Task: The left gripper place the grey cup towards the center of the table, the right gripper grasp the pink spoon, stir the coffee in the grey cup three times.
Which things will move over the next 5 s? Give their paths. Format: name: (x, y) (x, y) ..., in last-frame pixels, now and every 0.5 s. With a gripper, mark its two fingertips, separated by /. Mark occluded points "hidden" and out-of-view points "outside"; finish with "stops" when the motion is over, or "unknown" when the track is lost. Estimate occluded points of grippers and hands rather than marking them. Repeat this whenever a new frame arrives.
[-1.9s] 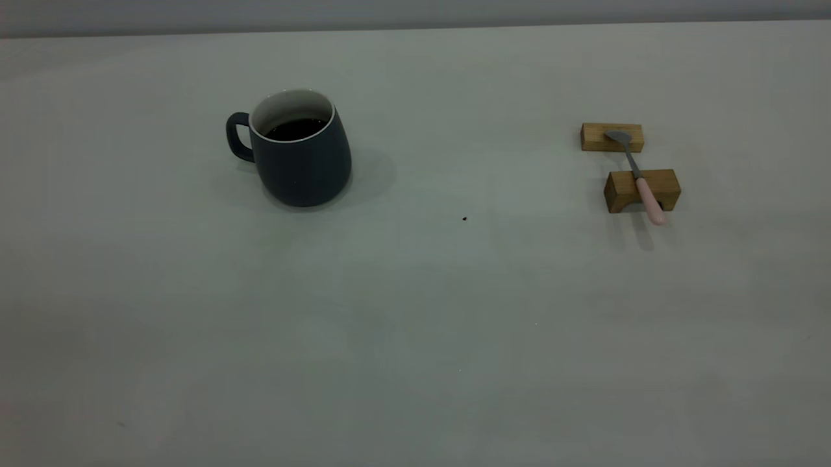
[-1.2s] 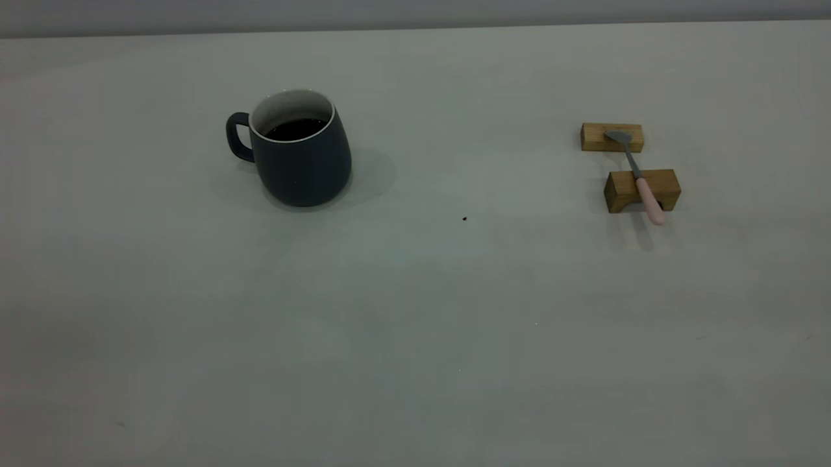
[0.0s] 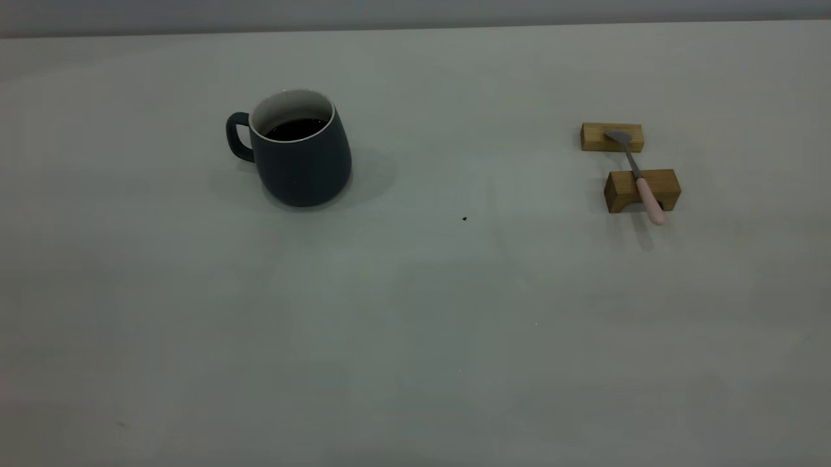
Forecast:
dark grey cup: (296, 148) (296, 148) (296, 148) (297, 148) (316, 154) (387, 158) (423, 157) (439, 158) stops
robot's left gripper: outside outside (56, 7)/(60, 52) (171, 58)/(165, 92) (254, 110)/(244, 143) (333, 110)/(327, 144) (376, 104)/(374, 139) (386, 96)/(385, 131) outside outside outside

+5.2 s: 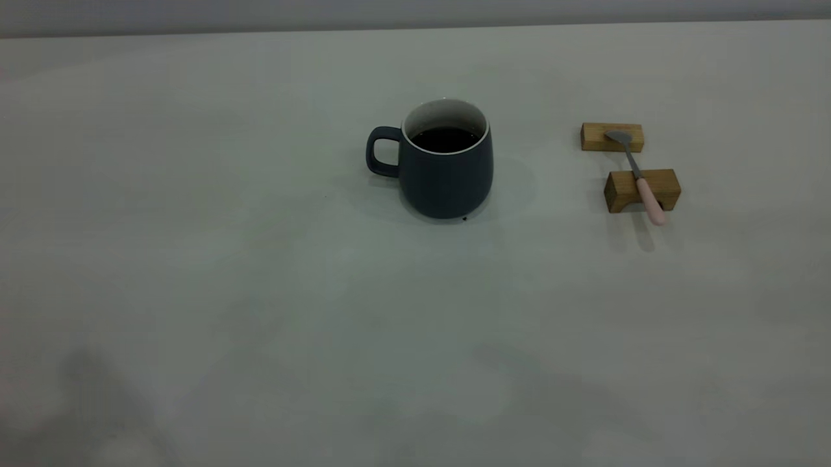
robot's right gripper: outside outside outside outside outside outside (725, 81)/(787, 89) (636, 165)/(694, 169) (637, 187)/(693, 185) (631, 219)/(684, 217) (652, 223)/(664, 223)

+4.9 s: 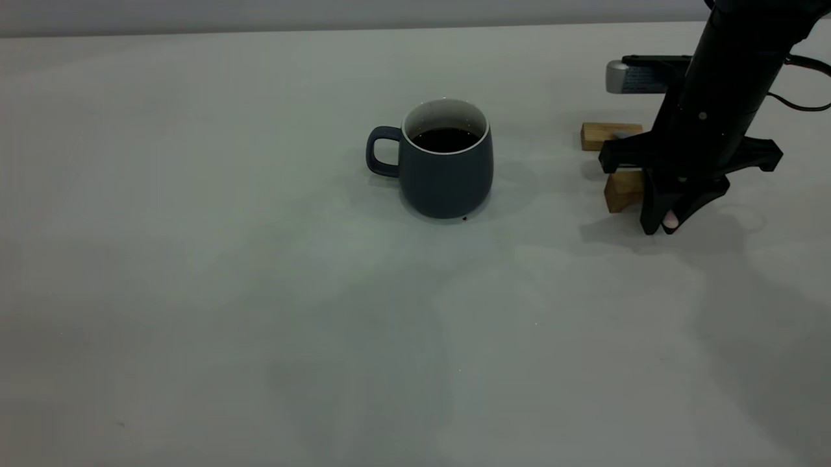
pink-handled spoon: (645, 179) (630, 117) (471, 26) (463, 18) (453, 68) (457, 95) (435, 98) (449, 109) (441, 123) (424, 97) (414, 98)
robot's right gripper: (652, 223)/(664, 222) (629, 158)/(641, 160) (446, 31)/(453, 46) outside outside/(416, 6) (430, 55)/(428, 63) (391, 64)/(390, 72) (419, 70)/(419, 79) (405, 88)/(406, 96) (397, 58)/(396, 66) (412, 88)/(414, 98)

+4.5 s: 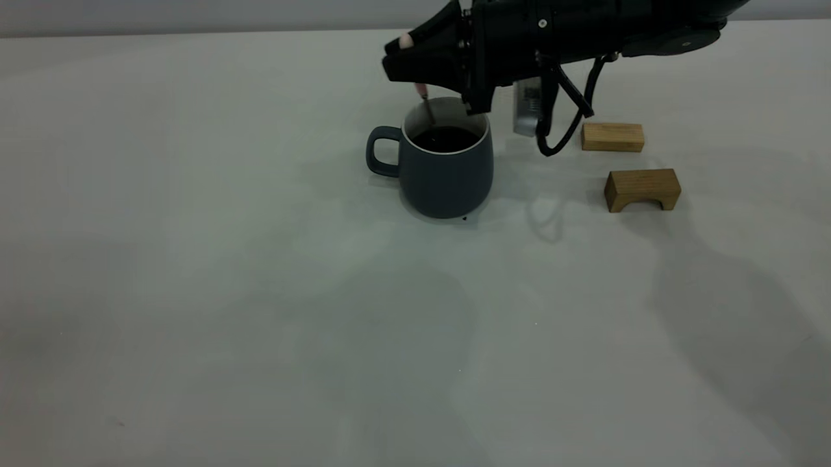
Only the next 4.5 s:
pink-handled spoon: (425, 97) (415, 98) (405, 98) (421, 100) (431, 141) (434, 148) stops
robot's right gripper: (395, 58)/(394, 67) (413, 86)/(413, 96) (387, 68)/(387, 78) (393, 59)/(391, 67) (405, 84)/(418, 127) (662, 67)/(717, 68) outside stops

